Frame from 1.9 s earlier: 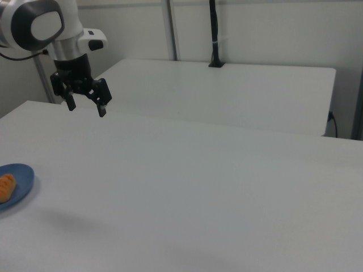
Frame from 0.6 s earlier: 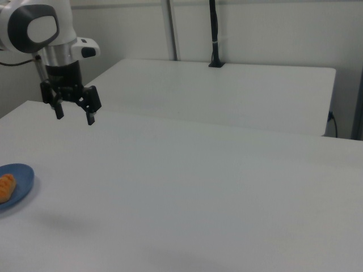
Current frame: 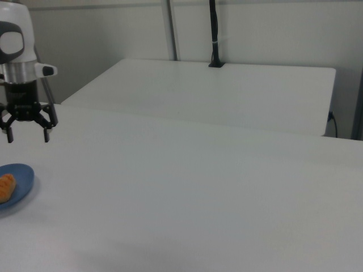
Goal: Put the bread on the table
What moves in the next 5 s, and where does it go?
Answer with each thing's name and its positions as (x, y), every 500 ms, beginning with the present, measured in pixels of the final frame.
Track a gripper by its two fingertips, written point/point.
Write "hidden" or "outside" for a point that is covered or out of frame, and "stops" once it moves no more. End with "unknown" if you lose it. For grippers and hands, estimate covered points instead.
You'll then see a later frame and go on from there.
golden bread roll: (3, 189) (3, 189) (3, 189) (3, 189) (3, 189) (3, 189) (3, 189) (10, 173) (27, 154) (63, 137) (101, 128)
gripper: (47, 142)/(13, 143) (21, 154)/outside (12, 167)/outside (9, 178)/outside (12, 185)/outside (12, 191)/outside (6, 194)/outside (11, 183)/(2, 183) (24, 155)/(14, 155) (53, 126)/(43, 125) (106, 131)/(95, 130)

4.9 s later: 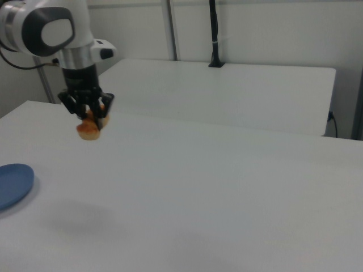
golden bread roll: (93, 122) (142, 157) (186, 193) (222, 232) (240, 252) (244, 256) stops
gripper: (97, 129)/(86, 127) (149, 157)/(136, 155) (201, 201)/(187, 199) (238, 240)/(223, 239) (253, 261)/(236, 259) (263, 262)/(229, 258) (265, 256)/(228, 251) (237, 205)/(206, 190) (185, 147)/(163, 131) (124, 113)/(104, 99) (91, 108)/(68, 98)

